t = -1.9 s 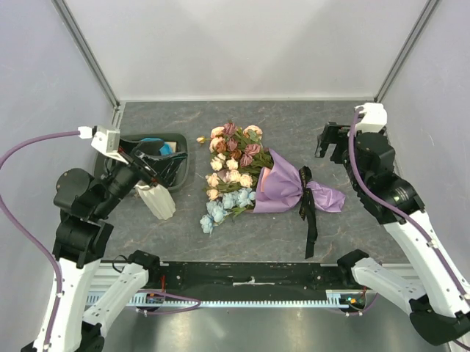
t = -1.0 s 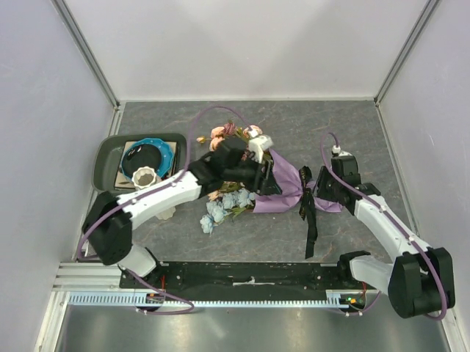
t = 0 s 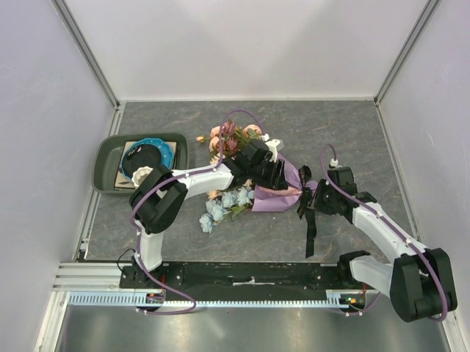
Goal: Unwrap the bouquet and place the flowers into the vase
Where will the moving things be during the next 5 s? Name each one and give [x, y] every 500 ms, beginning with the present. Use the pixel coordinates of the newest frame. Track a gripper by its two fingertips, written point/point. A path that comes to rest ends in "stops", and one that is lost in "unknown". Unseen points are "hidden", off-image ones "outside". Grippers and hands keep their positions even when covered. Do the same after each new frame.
black ribbon: [308, 209] [300, 208] [300, 208] [300, 208] [301, 206] [301, 205] [303, 201] [306, 198] [306, 197] [306, 197] [307, 191]
robot's left gripper: [277, 185]/[286, 188] [285, 186]/[296, 191] [294, 211]/[303, 218] [290, 232]/[296, 237] [294, 237]/[294, 237] [292, 229]/[292, 229] [293, 180]/[295, 180] [287, 189]/[287, 189] stops
robot's right gripper: [307, 206]/[313, 208] [294, 208]/[302, 209] [316, 197]/[326, 201] [310, 206]/[317, 209] [306, 208]/[312, 211] [312, 206]/[312, 206] [317, 187]/[317, 187] [327, 146]/[327, 146] [317, 178]/[336, 185] [317, 186]/[331, 191] [329, 170]/[329, 170]

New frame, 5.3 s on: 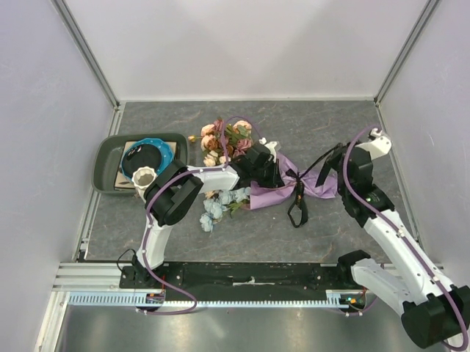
black ribbon: [308, 185] [318, 153] [309, 153] [308, 155] [310, 159] [310, 159] [310, 158] [312, 151] [314, 152] [305, 142] [302, 142]
robot's right gripper: [337, 147]/[337, 147] [356, 94]/[356, 94] [320, 78]/[340, 87] [309, 172]/[328, 177] [302, 175]/[309, 178] [296, 181]/[301, 183] [295, 183]/[295, 183] [308, 148]/[308, 148] [323, 171]/[323, 171] [311, 123]/[312, 124] [302, 163]/[315, 166]

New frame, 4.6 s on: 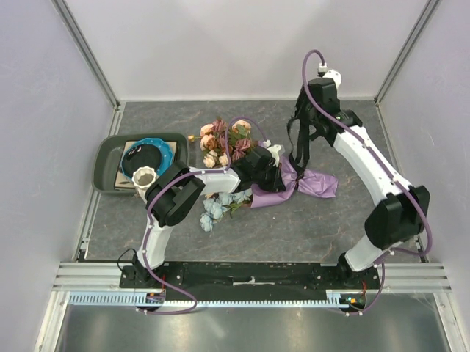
black ribbon: [301, 138] [303, 144] [303, 146] [305, 151] [305, 154] [305, 153] [305, 153] [305, 153] [308, 150] [327, 107] [375, 95]
robot's right gripper: [296, 110]/[310, 114] [302, 172]/[313, 174] [299, 171]/[302, 172] [310, 187]/[310, 187] [312, 193]/[315, 194] [300, 172]/[303, 173] [302, 179]/[304, 179] [306, 169]/[306, 169] [316, 142]/[316, 142] [348, 28]/[348, 28] outside

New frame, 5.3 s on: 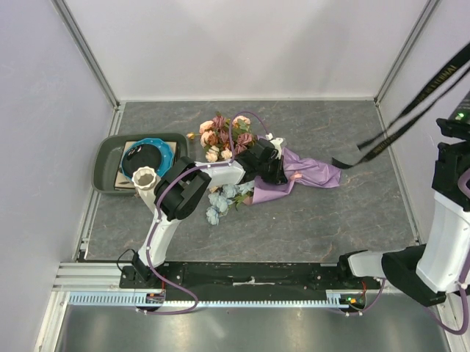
black ribbon: [411, 111] [394, 165] [376, 219] [376, 226] [377, 230] stops
purple and pink wrapping paper: [291, 172] [291, 172] [291, 172] [291, 171] [291, 171] [290, 171] [291, 165] [296, 155] [298, 154] [301, 156] [304, 167]
robot's left gripper: [285, 181]/[285, 181] [282, 182]/[289, 183] [290, 167]/[299, 171] [273, 171]/[281, 177] [262, 176]/[269, 183] [254, 175]/[263, 183] [249, 174]/[259, 181] [253, 179]/[264, 184] [252, 178]/[263, 182] [247, 175]/[257, 180] [259, 173]/[269, 178]
robot's right gripper: outside outside [406, 172]/[406, 172] [412, 202]/[412, 202] [409, 194]/[422, 218] [336, 186]/[355, 201] [314, 171]/[323, 178] [302, 125]/[315, 134] [279, 117]/[299, 121] [272, 155]/[293, 159] [293, 201]/[316, 204]

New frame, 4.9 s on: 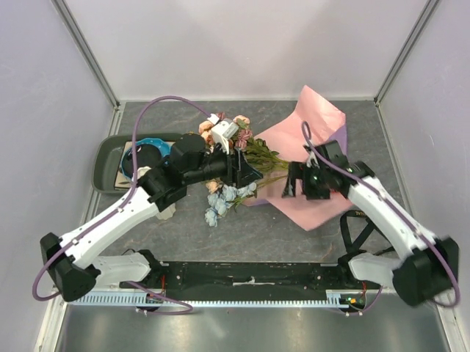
purple and pink wrapping paper: [304, 161] [305, 181] [308, 183] [319, 181] [322, 182] stops
mauve rose stem: [254, 146] [254, 146] [254, 146] [254, 146] [254, 146] [254, 146] [254, 145] [255, 141] [256, 130] [262, 122] [275, 135]
robot's left gripper: [252, 169]/[262, 175] [268, 193]/[275, 196] [262, 214]/[270, 217] [259, 205]/[268, 209] [242, 186]/[252, 192] [238, 190]/[249, 196] [240, 190]/[250, 196] [242, 189]/[252, 195] [242, 189]/[252, 195] [241, 186]/[251, 192] [238, 184]/[248, 190]
robot's right gripper: [282, 195]/[305, 197] [295, 176]/[319, 181] [286, 166]/[302, 171] [321, 153]/[340, 158] [289, 153]/[293, 150] [292, 163]/[295, 161] [290, 164]/[294, 160] [289, 163]/[291, 160] [289, 158]/[289, 158] [297, 145]/[297, 145] [298, 157]/[298, 157]

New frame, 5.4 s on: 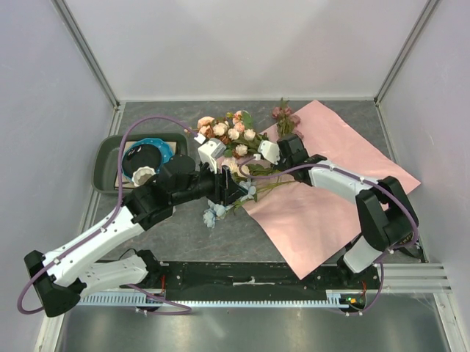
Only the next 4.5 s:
mauve rose stem: [283, 144] [283, 144] [282, 144] [277, 116] [258, 91] [222, 80] [149, 76] [71, 80] [71, 98] [79, 106]
robot's left gripper: [237, 185]/[247, 191] [236, 186]/[246, 192] [237, 187]/[248, 193] [242, 179]/[253, 186] [249, 142]/[259, 142] [240, 127]/[248, 126] [231, 121]/[231, 121] [119, 100]/[119, 100] [121, 118]/[121, 118] [115, 115]/[115, 115]
robot's right gripper: [293, 166]/[297, 158] [285, 153]/[298, 146] [280, 177]/[285, 177] [282, 168]/[282, 168] [265, 140]/[265, 140] [246, 150]/[246, 150] [232, 166]/[239, 155] [236, 163]/[254, 148] [238, 167]/[255, 152] [239, 171]/[257, 156]

